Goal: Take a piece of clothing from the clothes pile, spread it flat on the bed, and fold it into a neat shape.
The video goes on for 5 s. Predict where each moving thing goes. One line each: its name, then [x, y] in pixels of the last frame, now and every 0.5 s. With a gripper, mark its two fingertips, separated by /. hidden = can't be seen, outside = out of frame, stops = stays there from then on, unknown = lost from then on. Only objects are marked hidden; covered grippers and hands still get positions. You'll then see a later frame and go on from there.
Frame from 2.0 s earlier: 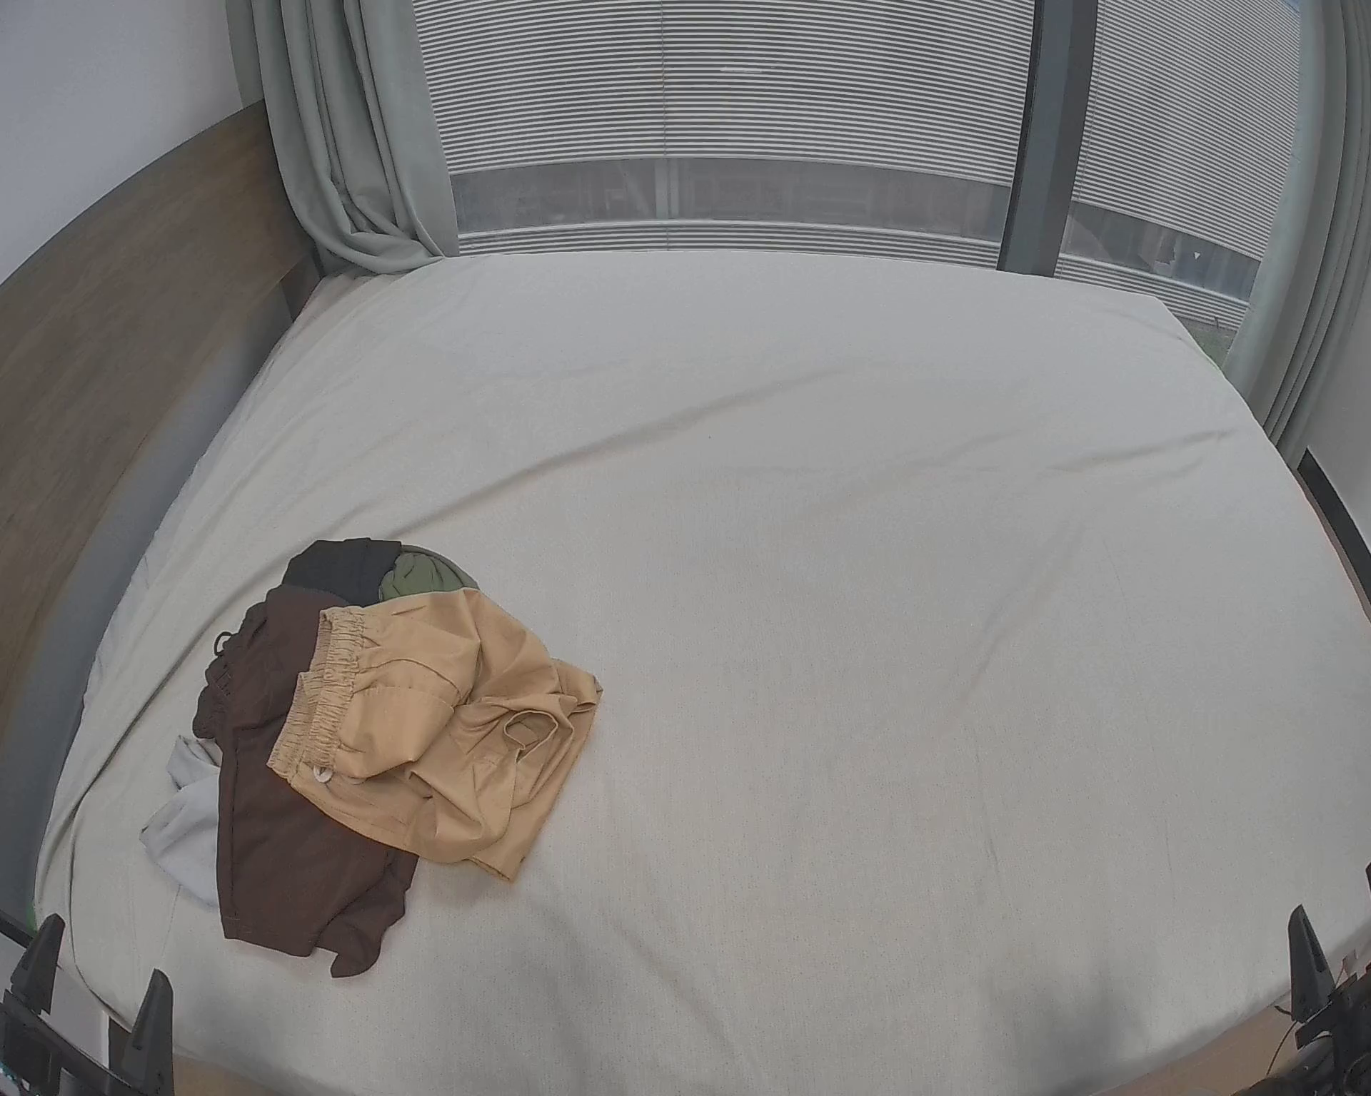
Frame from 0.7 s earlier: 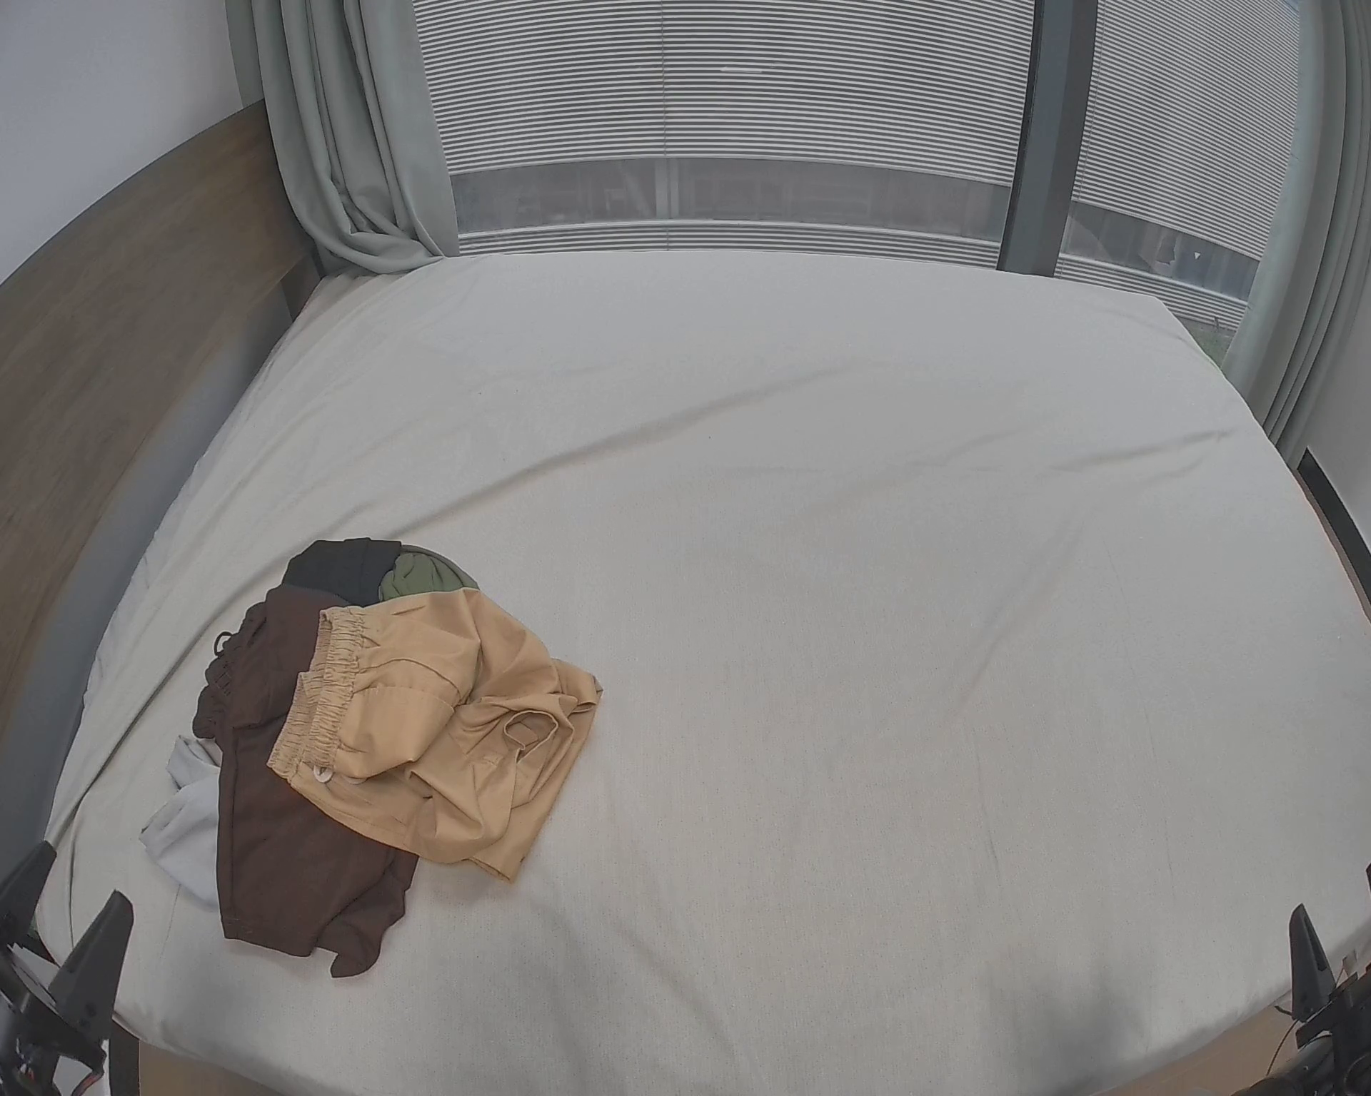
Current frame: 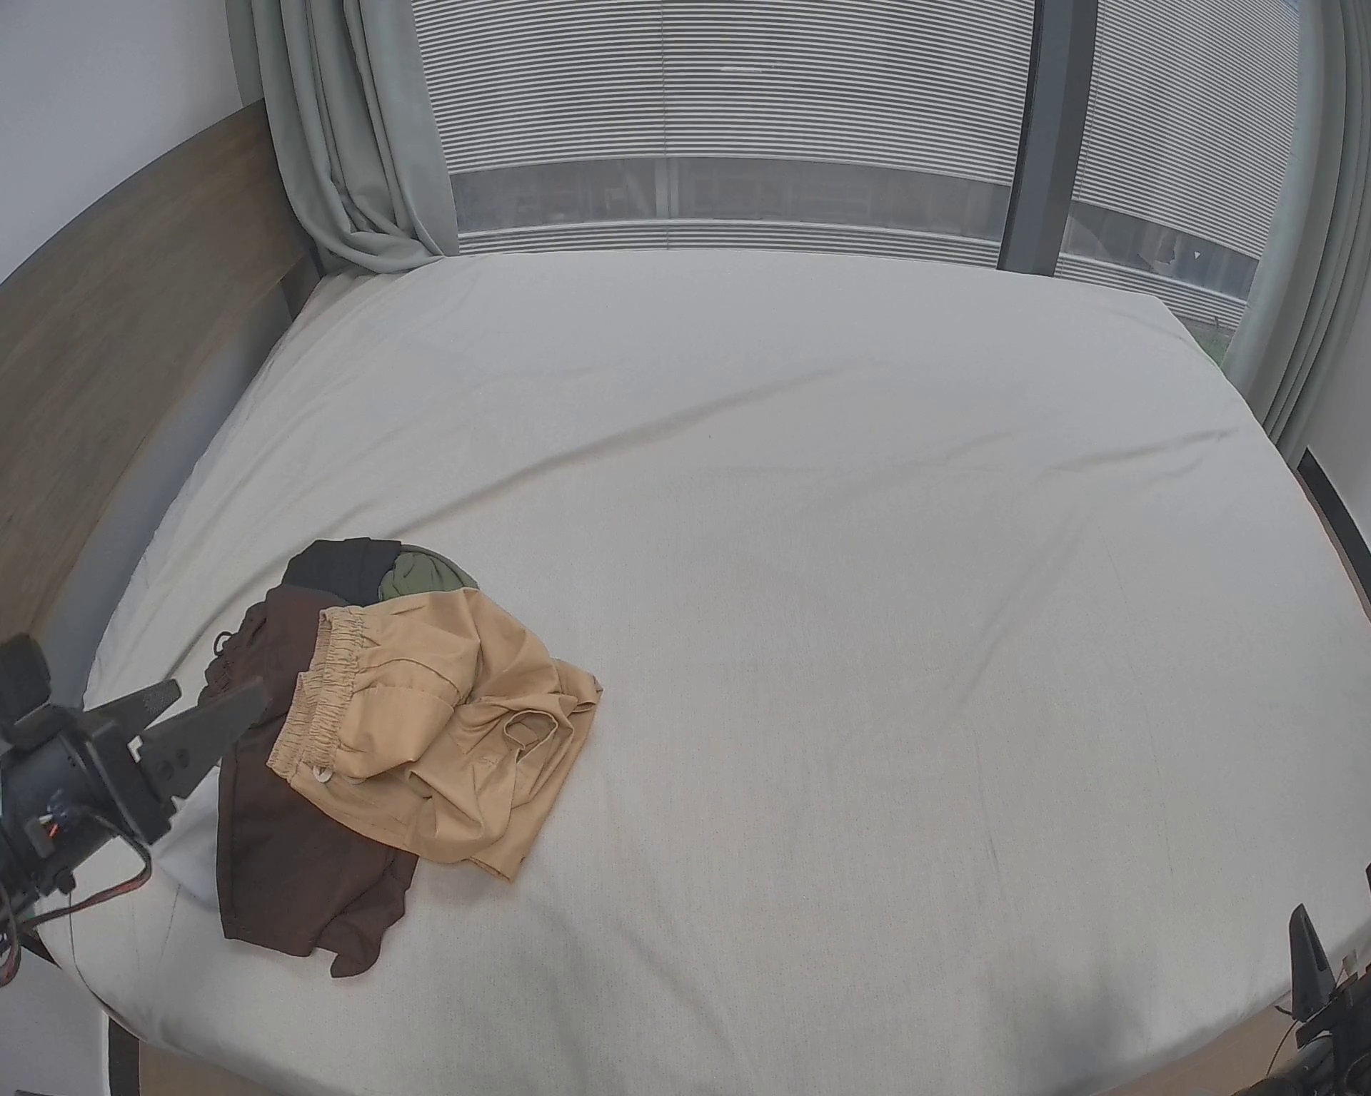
robot's left gripper: [174, 685]/[253, 688] [258, 653]/[341, 643] [267, 651]/[341, 633] [269, 670]/[334, 648] [277, 673]/[337, 648] [296, 688]/[352, 656] [314, 692]/[369, 663] [349, 689]/[391, 651] [371, 689]/[408, 664] [381, 703]/[421, 694] [385, 693]/[426, 685]

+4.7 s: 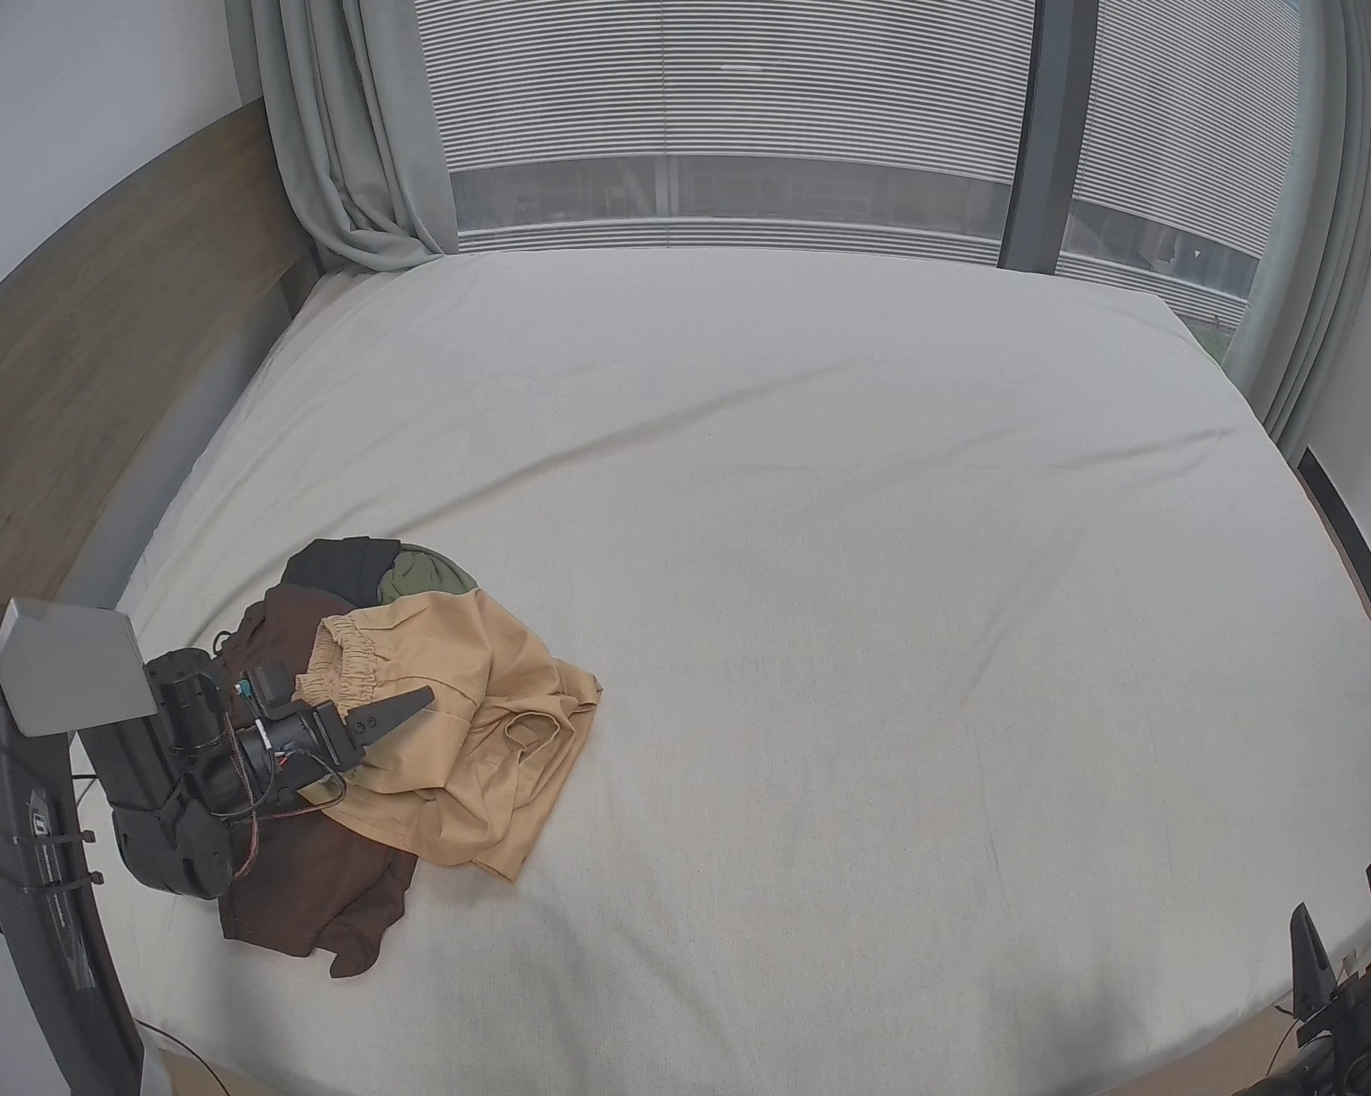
tan drawstring shorts: [441, 730] [441, 730] [441, 728] [441, 724] [438, 718] [434, 715] [437, 714] [457, 708] [486, 697] [536, 694] [587, 691]
robot's left gripper: [386, 701]/[426, 693] [386, 690]/[421, 682] [401, 685]/[403, 683] [367, 626]/[369, 624] [363, 588]/[365, 587] [343, 576]/[345, 574] [356, 573]/[357, 571] [380, 526]/[380, 523] [400, 444]/[398, 438] [461, 401]/[459, 394] [560, 391]/[558, 383]

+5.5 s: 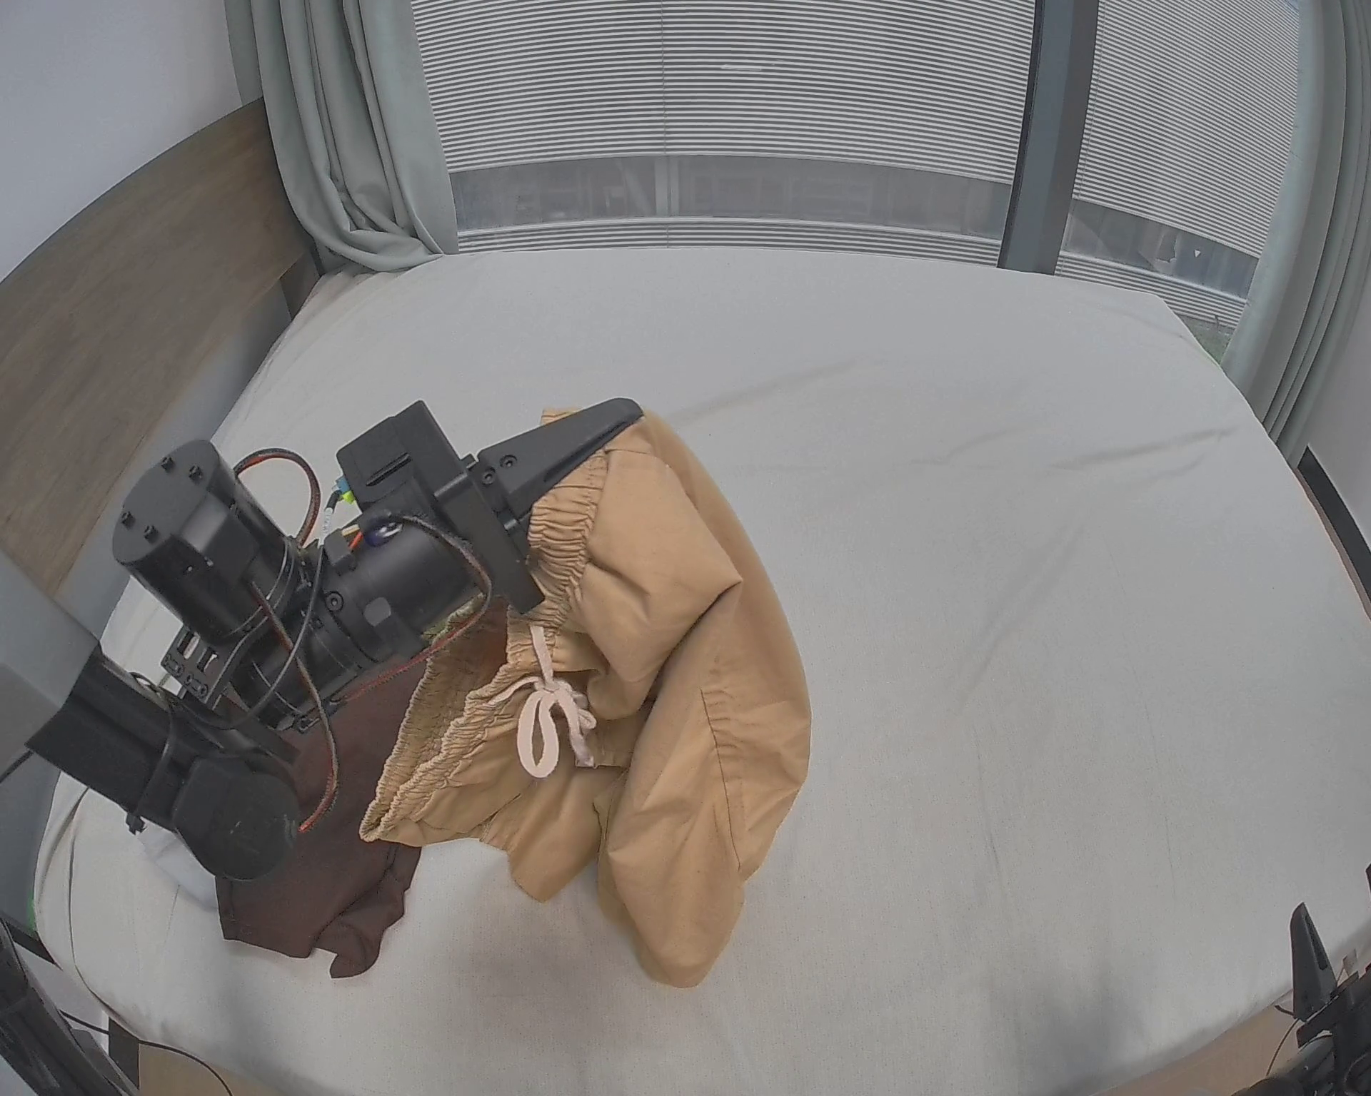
tan drawstring shorts: [619, 702] [696, 694] [861, 642] [819, 677] [777, 713] [737, 739] [711, 730] [710, 729] [707, 727] [699, 724] [685, 721]
robot's left gripper: [631, 415]/[629, 407] [762, 390]/[760, 381] [891, 311]/[888, 299] [796, 434]/[796, 427] [638, 557]/[640, 553] [590, 601]/[592, 598] [542, 579]/[545, 576] [541, 578]/[543, 575] [538, 573]/[541, 571] [529, 568]/[531, 565] [516, 559]/[518, 557]
robot's right gripper: [1305, 900]/outside [1305, 900]/outside [1305, 901]/outside [1305, 900]/outside [1305, 900]/outside [1303, 903]/outside [1302, 903]/outside [1359, 853]/outside [1355, 744]/outside [1230, 605]/[1261, 581] [1061, 662]/[1121, 646]

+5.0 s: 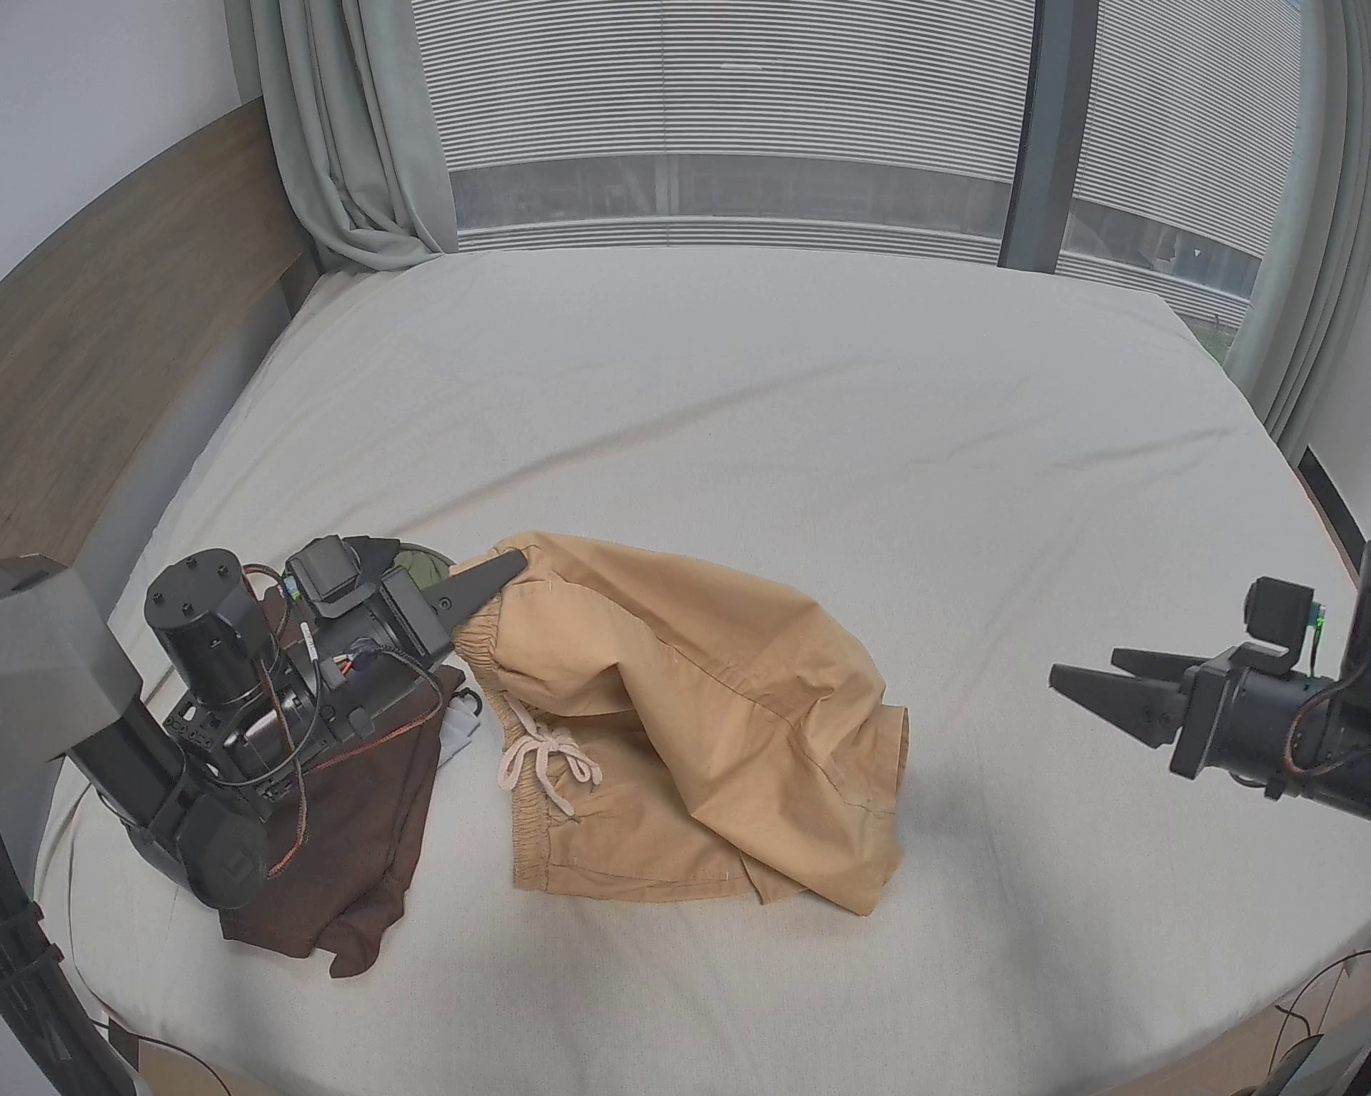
tan drawstring shorts: [685, 721] [684, 725] [682, 728] [676, 731] [671, 734] [671, 734] [671, 734] [669, 736] [667, 740] [671, 749] [675, 756]
robot's left gripper: [516, 559]/[518, 557] [515, 566]/[518, 564] [515, 575]/[518, 574] [503, 582]/[505, 581] [501, 586]/[505, 585] [500, 585]/[503, 584] [496, 586]/[499, 584] [495, 585]/[498, 583] [492, 595]/[495, 593] [507, 629]/[510, 628] [509, 636]/[512, 634]
robot's right gripper: [1061, 662]/[1121, 646] [987, 724]/[1054, 713] [927, 769]/[997, 757] [909, 798]/[980, 788] [882, 795]/[952, 787] [845, 824]/[913, 818] [827, 816]/[894, 815] [853, 795]/[867, 795] [871, 787]/[874, 787] [873, 786]/[876, 786] [821, 786]/[879, 796]

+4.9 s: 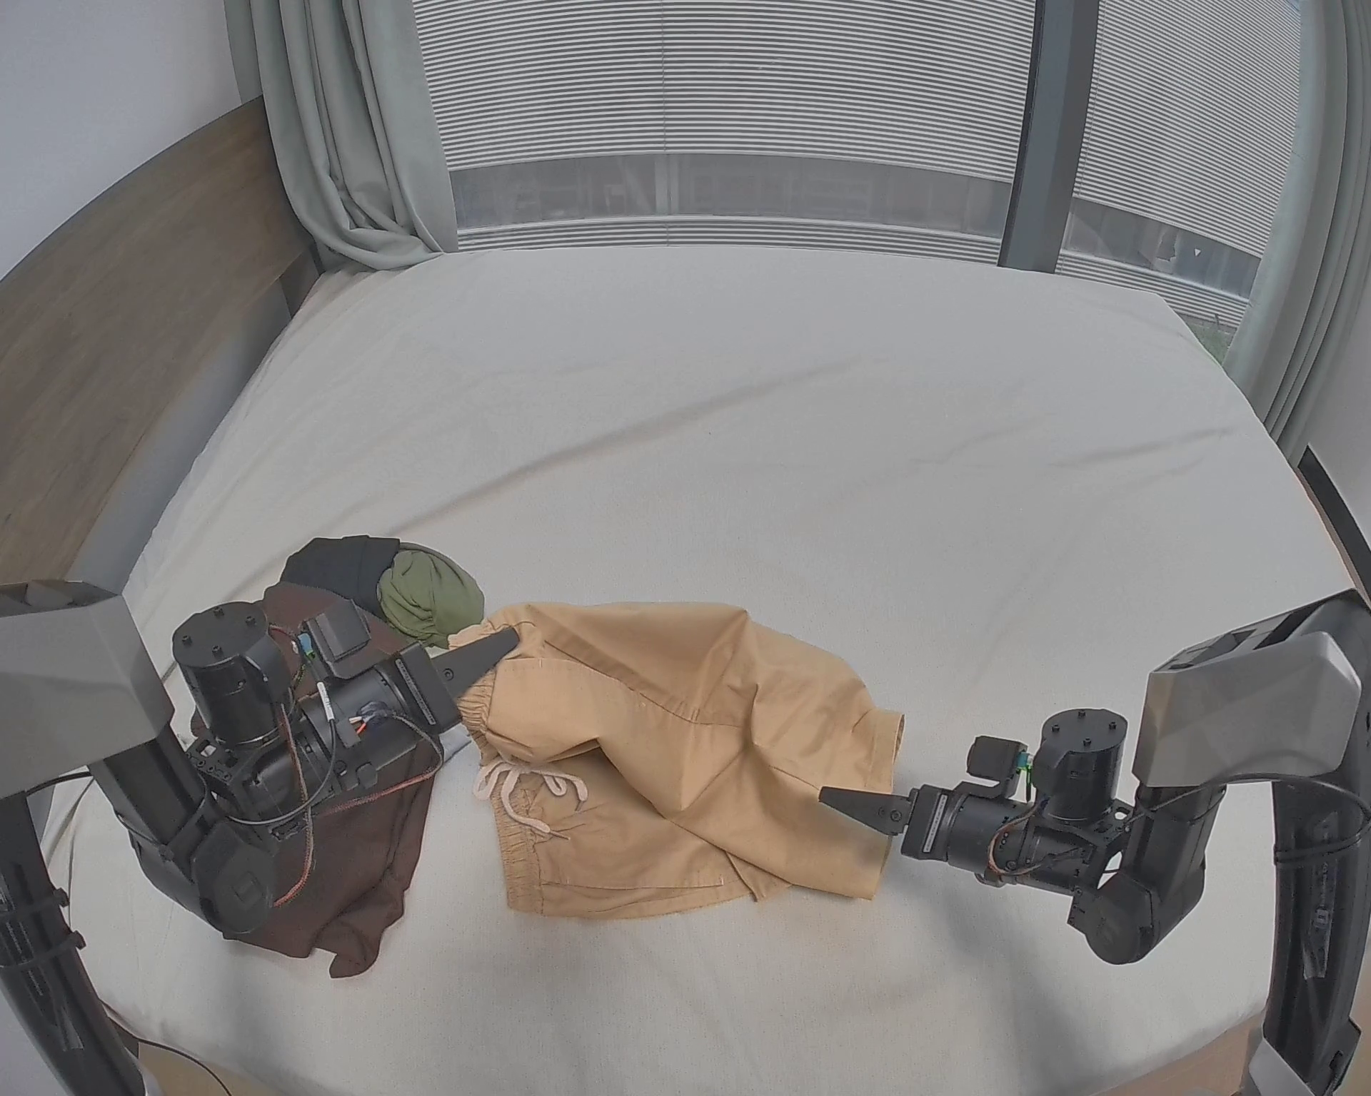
tan drawstring shorts: [675, 756] [675, 756] [675, 755] [678, 750] [681, 745] [702, 731] [718, 717] [721, 706] [724, 697] stops
robot's left gripper: [509, 636]/[512, 634] [509, 636]/[513, 635] [508, 633]/[512, 632] [507, 626]/[509, 625] [493, 623]/[496, 622] [492, 622]/[495, 621] [492, 621]/[495, 620] [481, 617]/[484, 617] [467, 593]/[471, 593] [458, 570]/[461, 569] [456, 557]/[460, 557]
robot's right gripper: [828, 788]/[884, 797] [812, 775]/[869, 787] [844, 779]/[847, 780] [881, 728]/[884, 729] [898, 689]/[901, 690] [958, 640]/[960, 641] [1009, 600]/[1010, 602] [1044, 577]/[1045, 579] [1066, 557]/[1067, 559] stops

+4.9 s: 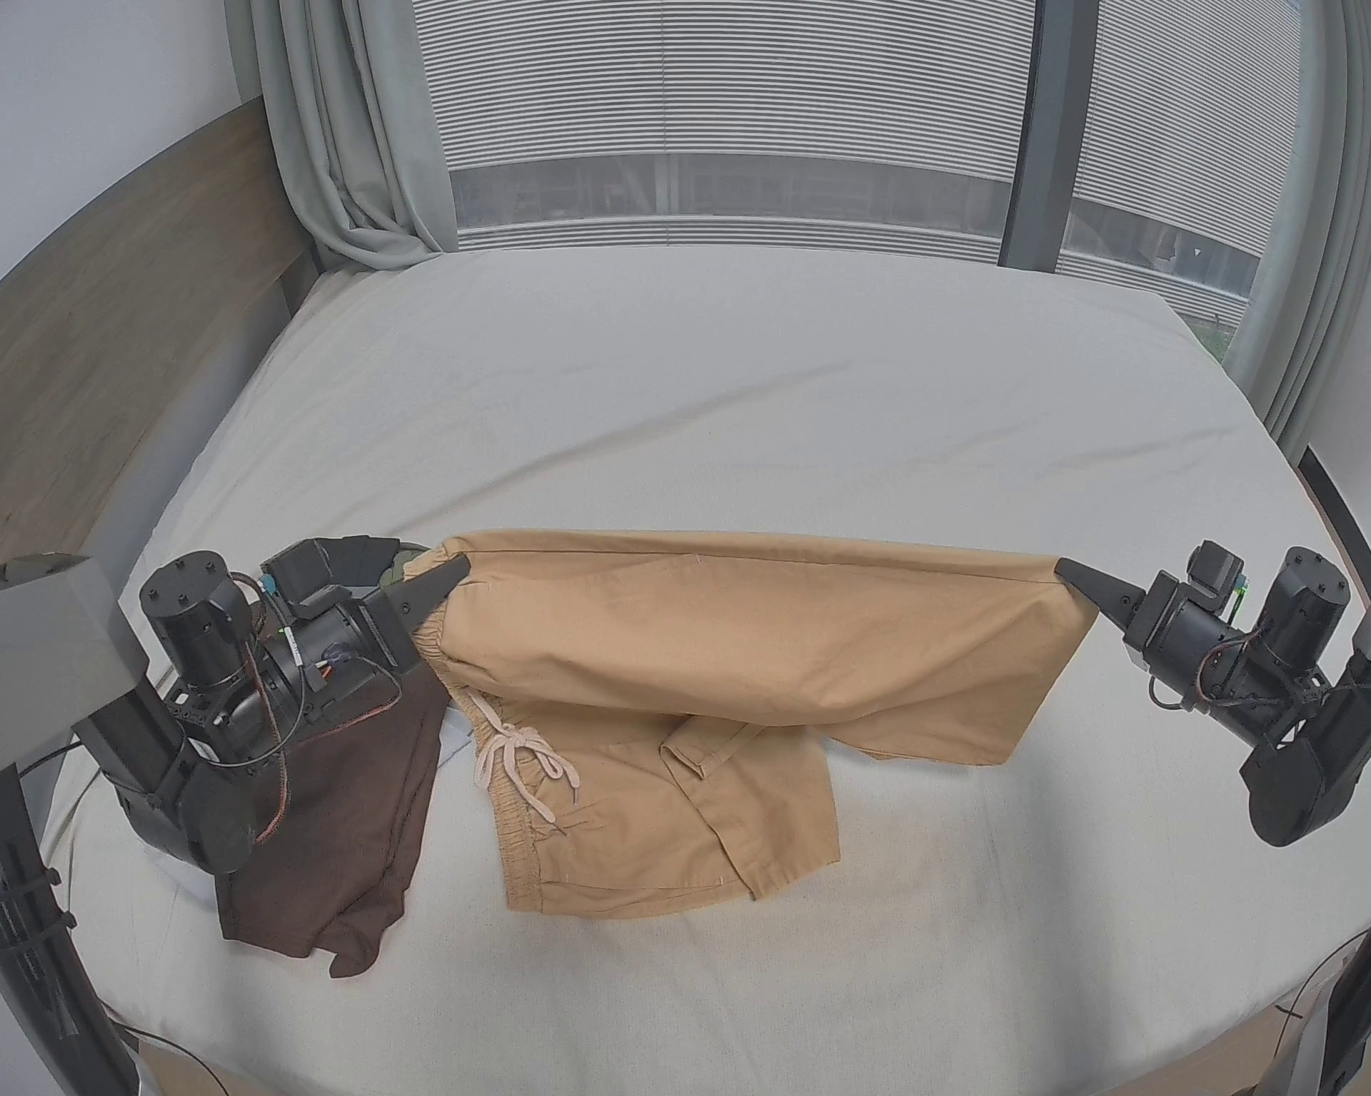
tan drawstring shorts: [720, 691] [713, 682] [707, 672] [706, 664] [699, 669] [674, 692] stops
robot's left gripper: [456, 560]/[459, 560] [456, 539]/[460, 538] [467, 521]/[470, 520] [477, 504]/[480, 502] [480, 513]/[483, 512] [465, 518]/[513, 486] [446, 581]/[499, 547] [409, 615]/[470, 592] [407, 629]/[469, 610] stops
robot's right gripper: [1065, 561]/[1066, 563] [1038, 537]/[1039, 539] [1012, 529]/[1014, 530] [994, 515]/[996, 516] [980, 505]/[981, 506] [968, 482]/[998, 509] [920, 558]/[958, 580] [819, 630]/[865, 641] [734, 703]/[802, 709] [678, 727]/[757, 734] [647, 733]/[726, 750]

